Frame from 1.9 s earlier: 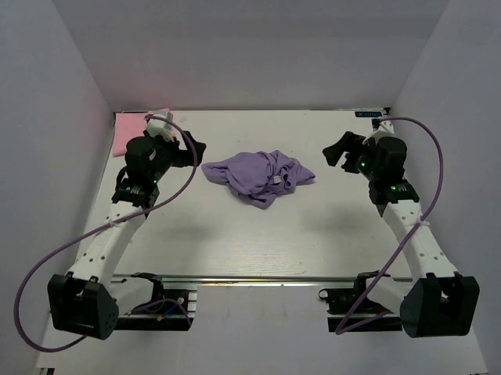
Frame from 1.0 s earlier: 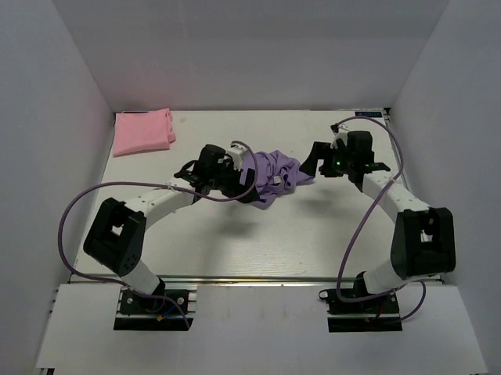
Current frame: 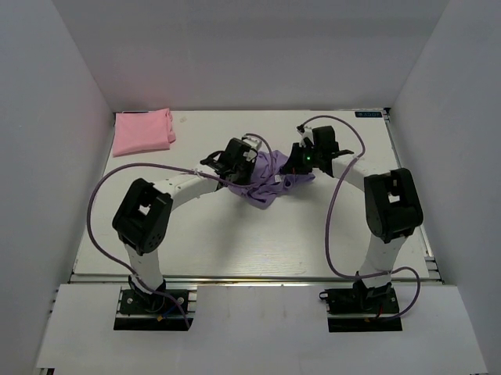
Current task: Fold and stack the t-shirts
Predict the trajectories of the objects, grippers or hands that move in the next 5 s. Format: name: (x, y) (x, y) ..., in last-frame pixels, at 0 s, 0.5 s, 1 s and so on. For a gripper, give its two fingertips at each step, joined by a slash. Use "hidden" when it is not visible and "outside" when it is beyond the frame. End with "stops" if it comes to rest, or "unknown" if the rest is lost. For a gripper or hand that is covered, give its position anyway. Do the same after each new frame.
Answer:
purple t-shirt: (261, 176) (262, 151) (278, 137) (282, 161) (278, 175) (276, 170) (276, 170) (276, 170) (276, 170) (276, 161) (262, 129)
robot's left gripper: (249, 181)/(249, 181) (220, 130)/(220, 130) (196, 121)/(196, 121) (205, 119)/(205, 119) (234, 152)/(235, 152) (219, 138)/(240, 141) (207, 164)/(229, 167) (214, 183)/(231, 185) (222, 187)/(222, 187) (178, 126)/(178, 126) (117, 118)/(117, 118)
robot's right gripper: (282, 171)/(282, 171) (321, 131)/(321, 131) (370, 99)/(370, 99) (366, 94)/(366, 94) (332, 144)/(332, 144) (318, 128)/(340, 131) (302, 156)/(323, 152) (298, 166)/(317, 162) (306, 166)/(306, 166) (344, 104)/(344, 104) (411, 67)/(411, 67)

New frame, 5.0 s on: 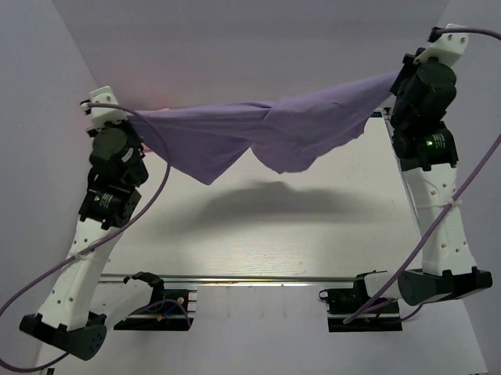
purple t-shirt: (261, 127) (267, 141) (275, 189) (276, 192) (276, 192) (276, 192) (276, 192) (276, 192) (276, 192) (276, 191) (274, 180)
robot's left gripper: (112, 117)/(112, 117) (89, 116)/(89, 116) (179, 152)/(179, 152) (190, 164)/(190, 164) (178, 167)/(201, 163) (167, 169)/(191, 164) (175, 174)/(191, 170) (184, 164)/(184, 164) (187, 168)/(187, 168) (190, 162)/(190, 162) (189, 151)/(189, 151)
robot's right gripper: (416, 65)/(416, 65) (454, 60)/(454, 60) (352, 120)/(352, 120) (320, 133)/(341, 135) (316, 160)/(339, 161) (296, 217)/(319, 215) (296, 237)/(319, 236) (297, 236)/(320, 236) (292, 247)/(315, 244) (303, 245)/(312, 244) (304, 204)/(304, 204)

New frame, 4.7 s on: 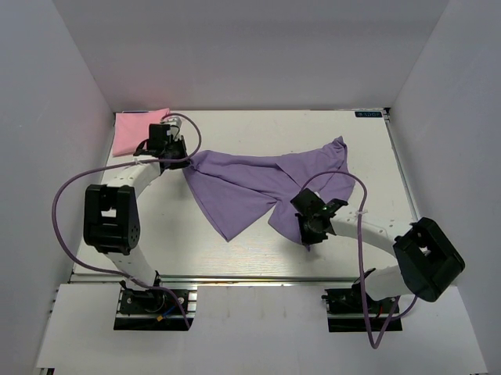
purple t-shirt: (276, 191) (273, 175) (270, 159) (292, 130) (313, 146) (305, 197) (286, 197) (268, 198) (268, 197) (268, 200) (270, 209)
robot's left gripper: (191, 162)/(191, 162) (188, 147)/(188, 147) (177, 126)/(177, 126) (147, 83)/(147, 83) (114, 87)/(114, 87) (102, 107)/(102, 107) (165, 122)/(165, 122) (192, 144)/(192, 144) (193, 137)/(193, 137) (181, 144)/(181, 144) (171, 165)/(171, 165)
robot's right gripper: (306, 243)/(306, 243) (312, 169)/(312, 169) (378, 88)/(378, 88) (433, 43)/(433, 43) outside outside (369, 87)/(369, 87) (324, 118)/(324, 118) (326, 121)/(326, 121) (342, 144)/(342, 144) (350, 170)/(350, 170)

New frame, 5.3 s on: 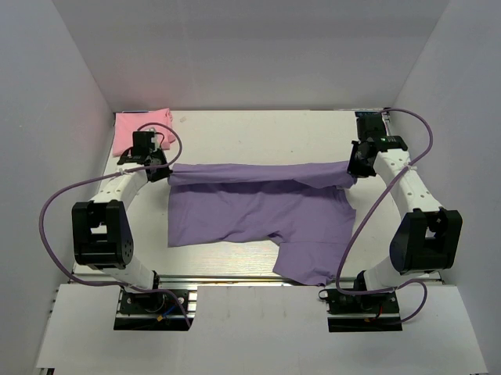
purple t-shirt: (271, 212) (271, 213) (271, 213) (272, 206) (275, 193) (277, 185) (277, 185) (277, 185) (277, 185) (273, 186) (271, 186)
robot's left gripper: (167, 175)/(167, 175) (152, 187)/(174, 177) (171, 170)/(191, 162) (185, 167)/(204, 160) (187, 149)/(205, 142) (174, 147)/(195, 142) (176, 199)/(199, 191) (172, 217)/(194, 208) (181, 213)/(181, 213) (170, 210)/(170, 210) (171, 208)/(171, 208)
robot's right gripper: (355, 176)/(355, 176) (339, 199)/(364, 205) (321, 174)/(343, 179) (316, 171)/(337, 177) (327, 145)/(345, 153) (327, 140)/(349, 144) (309, 212)/(332, 215) (311, 235)/(335, 237) (310, 242)/(335, 242) (292, 256)/(313, 248) (306, 250)/(306, 250)

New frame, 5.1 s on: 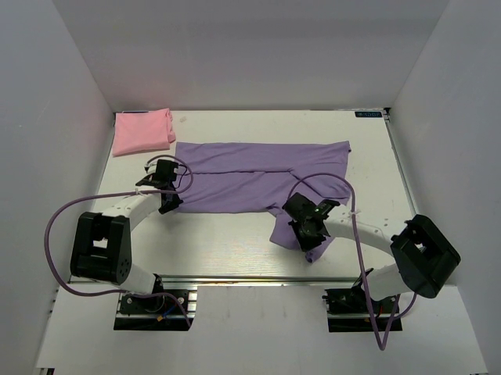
purple t-shirt: (271, 186) (266, 179) (265, 174) (265, 169) (265, 166) (265, 165) (265, 165) (265, 165) (264, 167) (264, 180) (257, 195)
robot's left gripper: (171, 208)/(171, 208) (172, 188)/(172, 188) (173, 172)/(173, 172) (176, 166)/(176, 166) (176, 151)/(176, 151) (167, 158)/(186, 148) (178, 143)/(198, 135) (199, 159)/(218, 154) (193, 174)/(213, 170) (206, 212)/(227, 209) (234, 247)/(254, 249)
robot's right gripper: (306, 249)/(306, 249) (308, 205)/(308, 205) (316, 167)/(316, 167) (317, 148)/(317, 148) (321, 140)/(321, 140) (305, 135)/(323, 128) (302, 141)/(323, 136) (286, 158)/(304, 157) (317, 127)/(338, 131) (299, 160)/(320, 161) (275, 141)/(293, 143)

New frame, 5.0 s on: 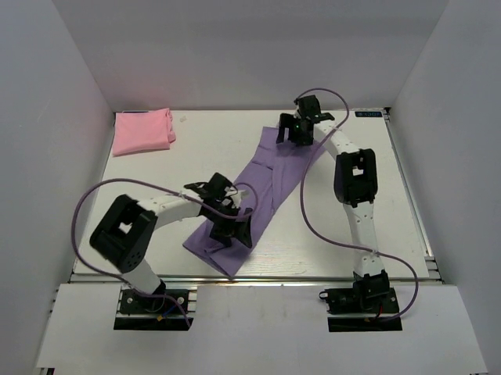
purple t-shirt: (257, 195) (256, 195) (256, 197) (258, 193) (272, 180) (282, 173) (282, 173) (282, 173) (282, 175) (280, 177) (280, 164)
robot's left gripper: (232, 246)/(251, 247) (256, 251)/(271, 258) (205, 193)/(231, 192) (173, 176)/(196, 167) (184, 151)/(205, 145) (200, 159)/(220, 156) (223, 227)/(243, 227) (234, 228)/(249, 230) (245, 238)/(245, 238) (243, 241)/(243, 241) (255, 190)/(255, 190)
robot's right gripper: (277, 143)/(296, 145) (265, 132)/(282, 132) (256, 135)/(278, 135) (261, 166)/(282, 168) (281, 143)/(301, 145) (275, 137)/(297, 134) (287, 229)/(308, 228) (284, 237)/(297, 238) (290, 249)/(290, 249) (292, 250)/(292, 250) (293, 201)/(293, 201)

